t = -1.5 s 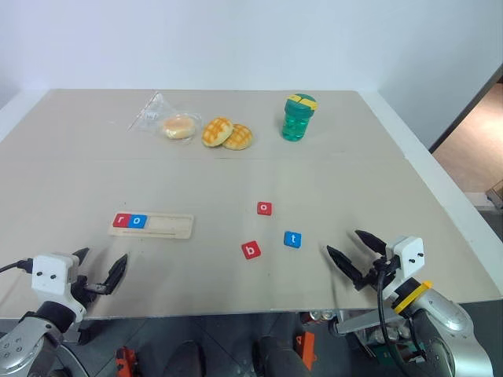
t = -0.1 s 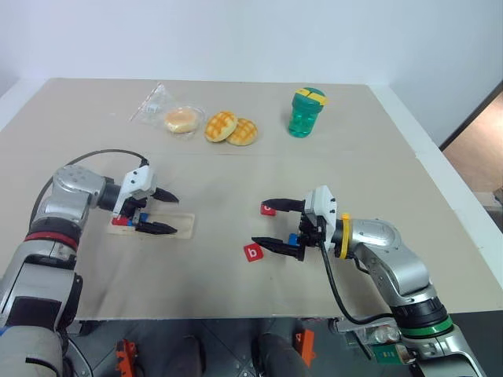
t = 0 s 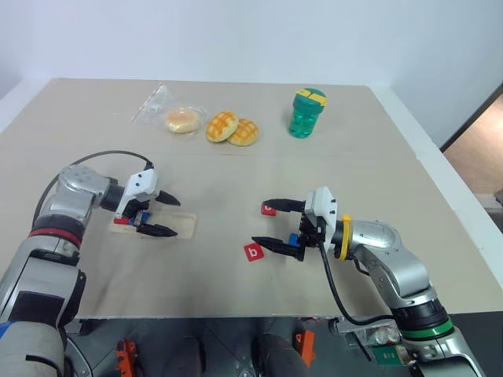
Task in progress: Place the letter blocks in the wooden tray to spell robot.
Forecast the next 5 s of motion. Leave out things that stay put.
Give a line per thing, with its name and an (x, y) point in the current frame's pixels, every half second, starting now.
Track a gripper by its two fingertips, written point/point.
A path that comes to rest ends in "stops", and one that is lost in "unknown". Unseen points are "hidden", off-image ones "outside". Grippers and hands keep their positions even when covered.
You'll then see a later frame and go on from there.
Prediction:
wooden tray: (152, 225) (156, 224) (160, 222) (162, 221) (162, 221) (172, 218) (193, 220) (211, 221) (209, 221) (218, 219) (215, 219)
red letter r block: (123, 218) (128, 214) (134, 210) (137, 208) (137, 209) (145, 212) (165, 215) (182, 217) (181, 217) (190, 214) (187, 214)
blue letter o block: (139, 219) (144, 217) (148, 214) (152, 213) (151, 213) (159, 214) (180, 216) (197, 217) (196, 218) (205, 215) (202, 216)
left gripper: (181, 205)/(178, 234) (181, 208)/(176, 238) (182, 211)/(175, 242) (187, 213)/(179, 243) (192, 212)/(184, 242) (200, 206)/(195, 233) (219, 208)/(217, 235) (235, 209)/(236, 236) (233, 186)/(236, 217) (199, 228)/(212, 262) (204, 230)/(223, 262)
right gripper: (263, 203)/(251, 238) (263, 206)/(252, 242) (264, 210)/(252, 246) (265, 214)/(252, 248) (265, 214)/(252, 249) (262, 212)/(250, 248) (259, 213)/(248, 247) (258, 213)/(247, 247) (259, 221)/(251, 257) (248, 222)/(243, 258) (250, 232)/(246, 268)

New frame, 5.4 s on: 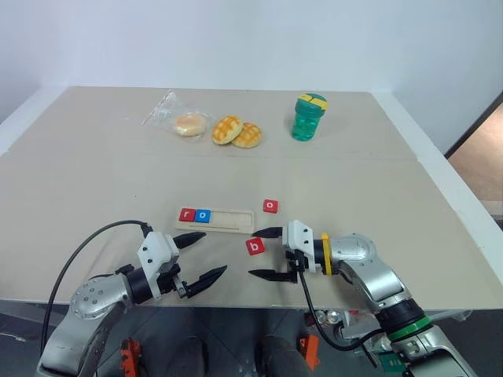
red letter b block: (255, 246) (249, 255) (221, 223) (215, 218) stops
red letter o block: (270, 206) (267, 207) hidden hidden hidden hidden hidden (270, 207) (267, 206) (267, 206) (259, 208)
left gripper: (207, 234)/(228, 265) (208, 236)/(229, 268) (188, 225)/(216, 246) (177, 226)/(207, 241) (174, 226)/(206, 241) (178, 226)/(209, 241) (180, 225)/(211, 243) (200, 229)/(226, 257) (219, 236)/(235, 275) (221, 242)/(235, 282) (214, 241)/(232, 277)
right gripper: (251, 234)/(248, 272) (249, 247)/(246, 263) (222, 214)/(217, 231) (216, 209)/(212, 226) (208, 210)/(205, 227) (210, 210)/(207, 226) (209, 212)/(205, 229) (235, 179)/(222, 203) (262, 182)/(246, 204) (268, 193)/(254, 216) (260, 201)/(253, 215)

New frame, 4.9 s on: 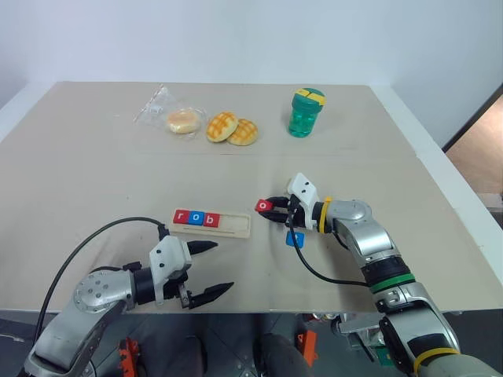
red letter r block: (182, 217) (184, 216) (184, 216) (183, 216) (182, 216) (182, 216) (187, 225) stops
red letter o block: (264, 207) (237, 215) (223, 219) (227, 217) (228, 219) (227, 220) (231, 216) stops
left gripper: (219, 244)/(234, 283) (197, 227)/(221, 253) (184, 216)/(214, 235) (184, 216)/(214, 235) (183, 218)/(214, 236) (183, 219)/(214, 237) (186, 219)/(216, 237) (191, 218)/(219, 240) (199, 224)/(224, 251) (208, 230)/(230, 260) (213, 232)/(234, 263)
right gripper: (266, 200)/(258, 213) (238, 207)/(232, 222) (223, 210)/(219, 227) (226, 210)/(222, 225) (227, 210)/(223, 227) (226, 212)/(222, 228) (229, 207)/(221, 233) (241, 187)/(229, 212) (269, 203)/(263, 214) (293, 214)/(285, 234) (298, 224)/(289, 245)

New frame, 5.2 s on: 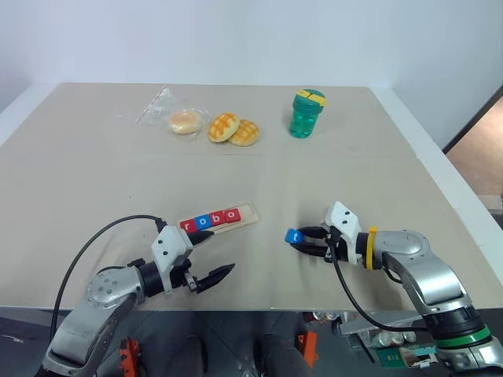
red letter o block: (233, 215) (234, 215) (232, 214) (231, 214) (229, 214) (229, 214) (229, 214) (228, 214) (227, 214) (225, 216) (223, 217)
blue letter t block: (295, 237) (263, 214) (253, 210) (247, 210) (244, 211) (244, 212) (243, 213) (243, 212) (241, 212) (239, 213) (237, 214)
left gripper: (215, 232)/(235, 264) (203, 220)/(228, 243) (196, 215)/(225, 235) (194, 218)/(223, 237) (194, 218)/(224, 236) stops
right gripper: (297, 230)/(289, 244) (264, 206)/(261, 222) (252, 203)/(251, 219) (245, 203)/(245, 219) (243, 204)/(243, 219) (242, 204)/(242, 220) (242, 205)/(242, 220) (241, 205)/(242, 221) (239, 204)/(240, 221) (238, 205)/(238, 222) (236, 207)/(237, 223)

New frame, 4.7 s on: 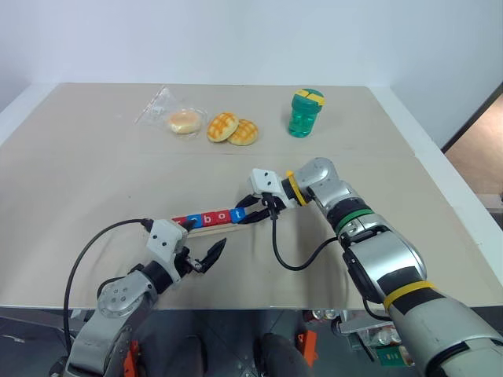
right gripper: (236, 207)/(237, 223) (235, 207)/(237, 223) (235, 207)/(237, 222) (234, 207)/(236, 222) (234, 207)/(235, 222) (234, 206)/(235, 222) (236, 205)/(235, 221) (237, 206)/(236, 221) (236, 202)/(236, 222) (233, 193)/(235, 221) (249, 196)/(245, 213)

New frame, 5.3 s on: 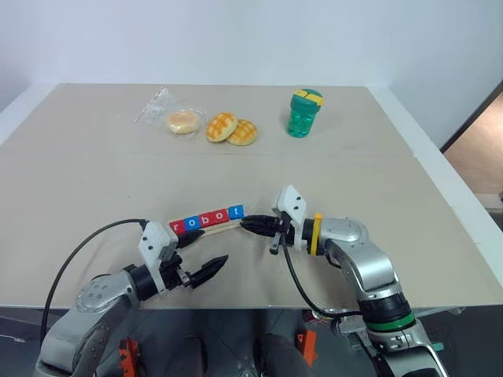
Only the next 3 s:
right gripper: (241, 219)/(240, 224) (239, 221)/(237, 225) (240, 218)/(238, 222) (238, 213)/(237, 217) (240, 196)/(238, 200) (243, 202)/(242, 206) (243, 201)/(242, 205)

